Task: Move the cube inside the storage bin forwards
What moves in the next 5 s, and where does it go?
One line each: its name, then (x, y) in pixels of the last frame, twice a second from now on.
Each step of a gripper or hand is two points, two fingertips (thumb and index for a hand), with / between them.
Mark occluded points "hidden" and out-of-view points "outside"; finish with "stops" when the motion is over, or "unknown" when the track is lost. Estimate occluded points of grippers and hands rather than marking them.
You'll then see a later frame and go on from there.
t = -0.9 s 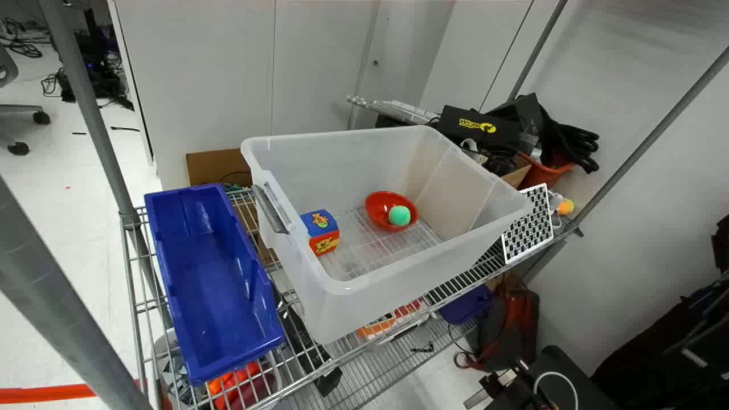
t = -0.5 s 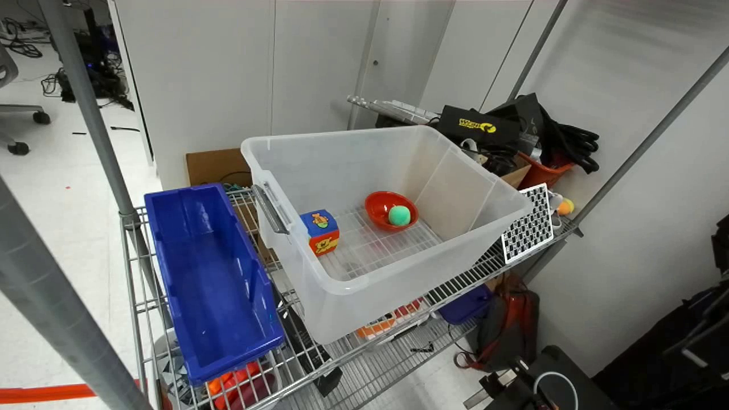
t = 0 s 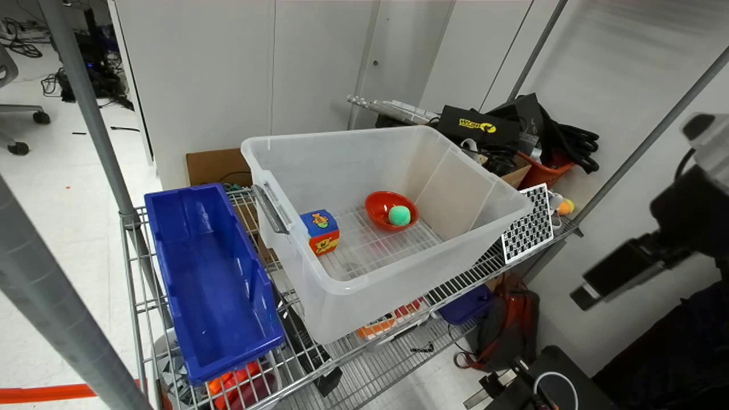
colorful toy cube: (320, 232) (320, 232) (320, 232) (320, 232) (320, 232) (318, 231) (315, 227) (334, 227) (361, 231) (363, 237) (366, 242)
human hand: outside (630, 199)/(642, 208) (587, 249)/(603, 257) (554, 289)/(574, 296) (549, 302)/(572, 310) (552, 305)/(576, 314) (597, 278)/(623, 285) (650, 265)/(678, 267) (659, 276)/(681, 280) (637, 276)/(647, 290) (615, 275)/(614, 299)
gripper: (622, 281)/(581, 301) (501, 206)/(456, 200) (433, 182)/(395, 173) (390, 208)/(355, 205) (352, 219)/(317, 221) (332, 227)/(311, 226) (326, 224)/(321, 224) (342, 210)/(338, 209) (391, 226)/(387, 225) (398, 216)/(394, 214) (385, 240)/(382, 238)

